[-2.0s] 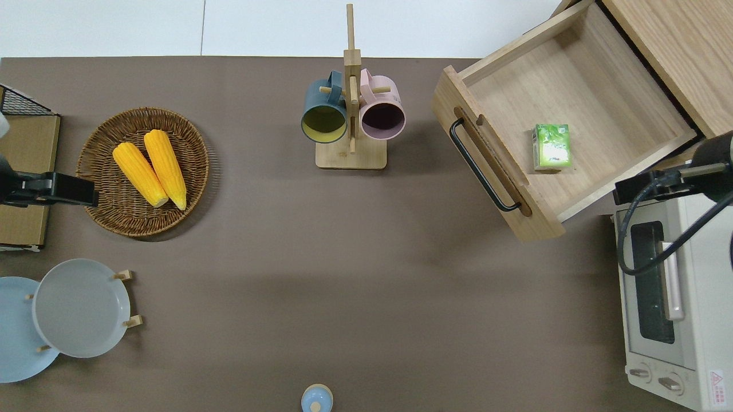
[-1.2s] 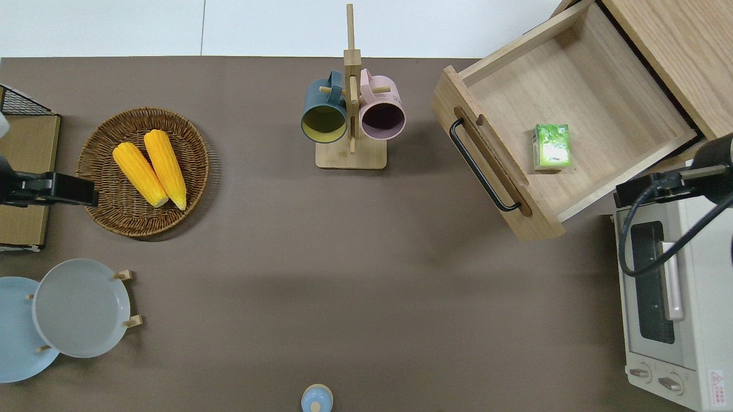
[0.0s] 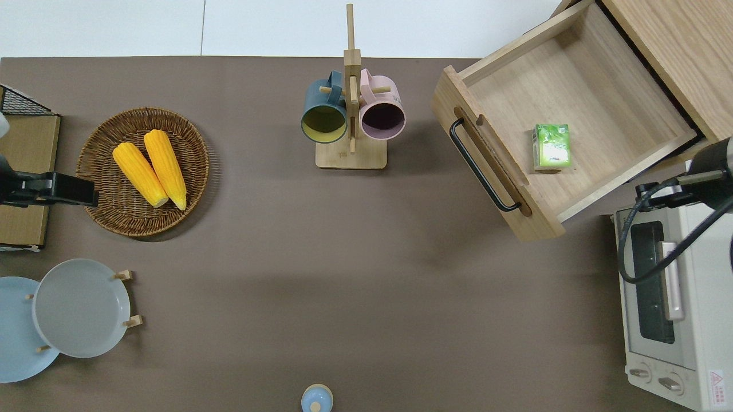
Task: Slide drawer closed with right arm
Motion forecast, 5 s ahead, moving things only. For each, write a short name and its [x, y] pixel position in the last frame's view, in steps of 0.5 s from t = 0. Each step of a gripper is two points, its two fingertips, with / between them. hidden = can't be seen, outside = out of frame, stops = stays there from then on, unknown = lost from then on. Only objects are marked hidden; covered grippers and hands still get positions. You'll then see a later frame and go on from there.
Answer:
wooden drawer with black handle: [566, 117] [566, 117] [566, 117] [566, 117] [566, 117] [566, 117] [566, 117] [567, 116] [581, 108] [606, 93] [632, 78]
right gripper: [648, 189]/[648, 203] [648, 190]/[648, 204] [602, 195]/[602, 209] [537, 196]/[538, 209] [481, 191]/[485, 203] [464, 182]/[470, 193] [477, 171]/[482, 182] [493, 161]/[499, 171] [510, 154]/[516, 164] [537, 141]/[542, 152] [565, 132]/[571, 142]

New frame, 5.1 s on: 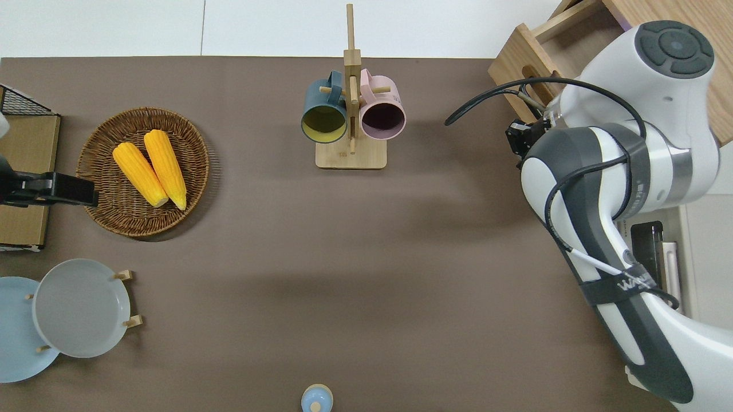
wooden drawer with black handle: [639, 74] [655, 65] [666, 58] [677, 51] [685, 46] [691, 42] stops
right gripper: [573, 129]/[578, 140] [593, 125]/[599, 135] [610, 122]/[615, 132] [626, 119]/[632, 130] [639, 117]/[645, 128] [648, 116]/[654, 126] [651, 116]/[656, 126] [650, 116]/[656, 126] [641, 119]/[647, 130] [623, 130]/[628, 140] [627, 164]/[632, 175]

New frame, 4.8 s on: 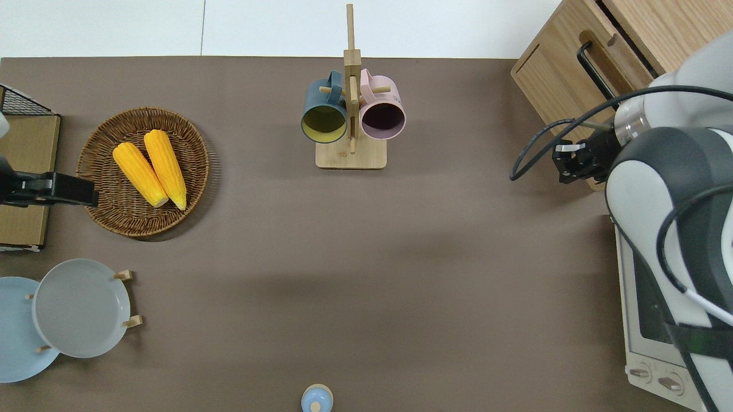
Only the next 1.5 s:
right gripper: [619, 148]/[624, 158] [641, 186]/[644, 199] [671, 203]/[673, 216] [677, 205]/[679, 219]

